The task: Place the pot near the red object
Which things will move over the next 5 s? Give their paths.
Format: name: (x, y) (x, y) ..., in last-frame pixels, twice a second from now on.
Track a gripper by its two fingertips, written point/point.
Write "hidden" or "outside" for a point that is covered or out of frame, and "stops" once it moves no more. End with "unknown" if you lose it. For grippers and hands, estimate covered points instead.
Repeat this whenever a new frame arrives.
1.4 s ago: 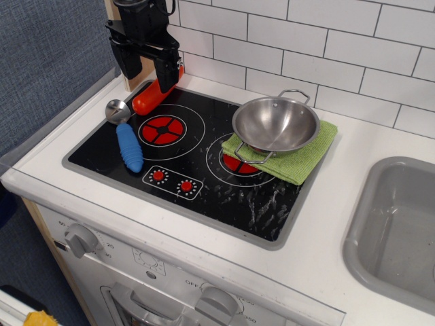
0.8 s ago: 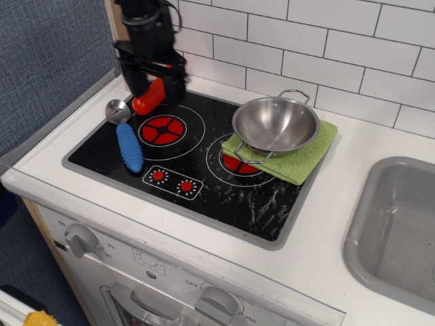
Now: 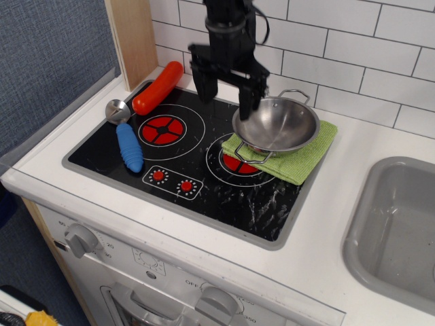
steel pot: (276, 126) (271, 126) (269, 130) (270, 132) (246, 96) (210, 85) (202, 92) (198, 95) stops
black gripper: (206, 102)/(245, 119) (212, 120)/(243, 135) (221, 125)/(236, 133) (229, 118)/(236, 123) (206, 79)/(213, 84) (173, 68)/(182, 72) (164, 76)/(177, 81) (146, 79)/(176, 89) (137, 70)/(174, 83) stops

